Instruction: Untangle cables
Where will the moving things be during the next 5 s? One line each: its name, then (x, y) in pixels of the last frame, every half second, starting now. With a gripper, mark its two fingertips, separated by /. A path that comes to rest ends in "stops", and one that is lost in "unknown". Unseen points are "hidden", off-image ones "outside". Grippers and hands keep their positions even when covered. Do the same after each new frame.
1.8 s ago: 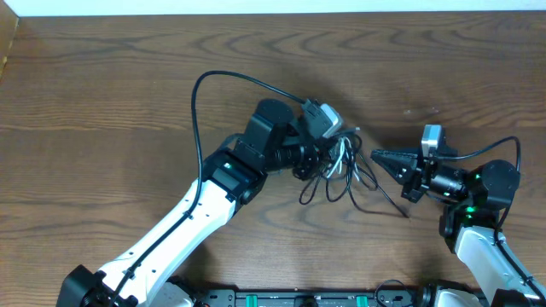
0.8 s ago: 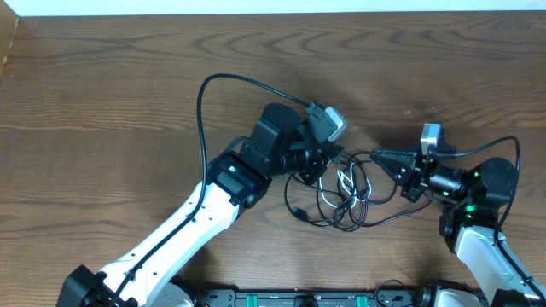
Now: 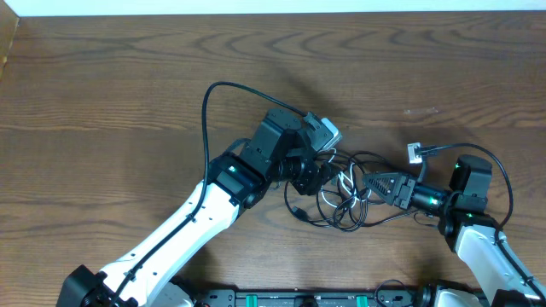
white cable: (344, 182) (342, 180) (340, 179) (340, 179) (342, 173) (343, 141) (345, 103) (358, 101) (370, 98) (376, 97) (366, 108)
long black cable: (340, 200) (338, 201) (338, 201) (337, 201) (340, 194) (350, 155) (355, 118) (365, 105) (374, 92) (379, 84) (369, 92)
short black cable: (363, 194) (363, 197) (363, 198) (362, 198) (362, 189) (361, 153) (362, 123) (372, 117) (381, 111) (386, 108) (379, 116)
robot's left gripper: (322, 150)/(341, 171) (321, 148)/(342, 173) (322, 147)/(342, 172) (322, 147)/(342, 172) (322, 147)/(342, 171) (322, 147)/(342, 171) (322, 138)/(342, 164) (321, 134)/(345, 164) (321, 133)/(346, 165) (322, 130)/(348, 162) (317, 114)/(346, 143)
robot's right gripper: (364, 177)/(369, 178) (363, 187)/(370, 197) (362, 196)/(369, 208) (356, 197)/(366, 206) (357, 198)/(357, 198) (359, 140)/(359, 140) (376, 74)/(376, 74) outside outside outside outside

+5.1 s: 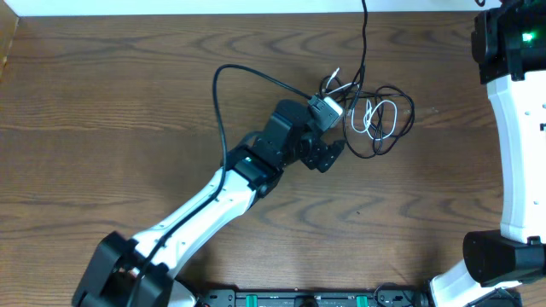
white cable: (365, 111) (365, 111) (365, 111) (363, 111) (349, 112) (289, 113) (275, 117) (275, 121) (276, 123) (279, 123) (283, 123)
long black cable: (367, 94) (367, 94) (366, 94) (366, 94) (355, 89) (313, 77) (294, 85) (286, 93) (281, 97) (281, 95) (280, 93)
short black cable: (379, 118) (379, 118) (379, 118) (379, 118) (366, 114) (325, 95) (326, 98) (334, 105) (333, 110) (322, 112) (312, 114)
robot's left gripper: (317, 113)/(346, 141) (321, 96)/(351, 121) (321, 88)/(353, 113) (336, 101)/(339, 103) (326, 94)/(327, 95) (267, 65)/(269, 66) (247, 61)/(249, 62) (247, 61)/(249, 62) (262, 56)/(264, 57) (273, 47)/(275, 48) (269, 37)/(271, 38)
robot's right gripper: outside outside outside outside outside outside outside (492, 30)/(542, 40) (427, 47)/(468, 54) (351, 79)/(386, 76) (326, 125)/(348, 99)

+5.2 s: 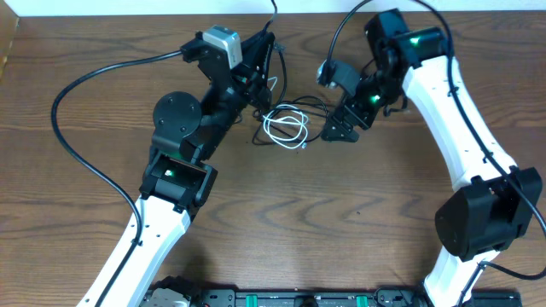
white cable: (284, 123) (288, 131) (288, 135) (283, 131) (305, 118) (330, 104) (339, 104) (348, 101) (352, 100) stops
long black cable: (280, 92) (282, 96) (285, 102) (287, 113) (313, 81) (331, 70) (341, 73) (352, 72) (354, 73) (350, 74) (348, 75)
short black cable: (307, 114) (304, 118) (302, 126) (328, 120) (367, 97) (396, 84) (405, 83) (406, 82) stops
robot's left gripper: (268, 32)/(270, 33) (276, 36)/(278, 36) (270, 31)/(283, 36) (263, 38)/(294, 50) (265, 70)/(302, 81) (271, 87)/(305, 93) (271, 88)/(305, 94) (289, 96)/(323, 105) (312, 110)/(343, 125) (333, 97)/(363, 119) (353, 99)/(382, 124)
robot's right gripper: (324, 136)/(340, 108) (321, 122)/(330, 100) (325, 114)/(325, 114) (344, 94)/(344, 94) (387, 10)/(387, 10) outside outside outside outside outside outside

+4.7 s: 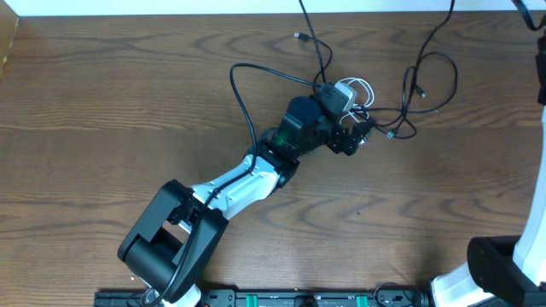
white cable: (355, 101) (356, 100) (356, 100) (352, 104) (343, 100) (334, 109) (325, 118) (317, 126) stops
long black cable: (350, 75) (348, 75) (347, 78) (327, 92) (286, 101) (255, 114) (232, 127) (239, 137) (250, 142) stops
short black cable: (411, 82) (409, 82) (409, 83) (403, 87) (385, 87) (382, 96) (372, 108) (343, 134) (344, 149) stops
robot's left gripper: (344, 98)/(373, 122) (355, 97)/(385, 118) (342, 109)/(374, 122) (282, 80)/(284, 80) (201, 31)/(203, 31) (140, 17)/(142, 17) (105, 19)/(107, 18) (115, 33)/(117, 32) (150, 45)/(152, 45) (184, 67)/(185, 67) (190, 73)/(192, 73)
robot's right gripper: outside outside outside outside outside outside outside (430, 10)/(481, 5) (386, 71)/(424, 69) (381, 87)/(419, 85) (375, 103)/(411, 104)

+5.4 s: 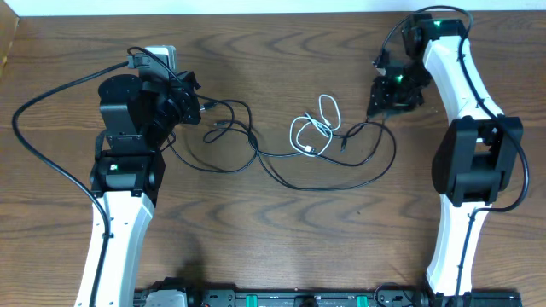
white cable: (315, 127) (313, 123) (342, 80) (400, 83) (432, 86) (424, 89) (418, 90) stops
long black cable: (253, 143) (253, 141) (278, 106) (258, 118) (236, 127) (206, 136) (168, 154) (144, 172) (183, 159) (210, 171) (208, 174)
short black cable: (343, 152) (338, 136) (382, 60) (440, 63) (474, 68) (473, 73) (470, 76) (465, 78) stops
robot's left gripper: (190, 73)/(192, 74) (190, 74)/(192, 74) (182, 82)/(184, 82) (118, 88)/(120, 87) (47, 109)/(49, 108) outside outside outside (65, 113)/(108, 98) (131, 141)/(171, 134) (180, 143)/(216, 147)
robot's right gripper: (372, 113)/(381, 114) (380, 80)/(380, 80) outside outside outside outside outside outside outside outside outside

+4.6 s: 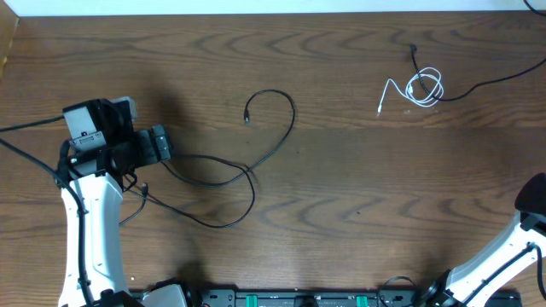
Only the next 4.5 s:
white cable: (417, 89) (417, 89) (417, 89) (417, 89) (418, 89) (418, 90) (418, 89) (402, 101) (375, 122) (348, 143)
long black cable: (215, 174) (206, 174) (189, 171) (160, 168) (131, 166) (102, 164) (101, 166) stops
short black cable: (466, 82) (466, 83) (466, 83) (465, 84) (465, 86) (464, 87) (468, 82) (458, 79) (440, 78) (422, 77)
robot's left gripper: (127, 147)/(168, 138) (204, 150)/(238, 161) (239, 162)/(272, 180) (206, 156)/(242, 166) (93, 180)/(133, 168) (86, 163)/(128, 151) (157, 100)/(201, 108) (215, 90)/(254, 107) (218, 97)/(255, 112) (260, 119)/(293, 141)

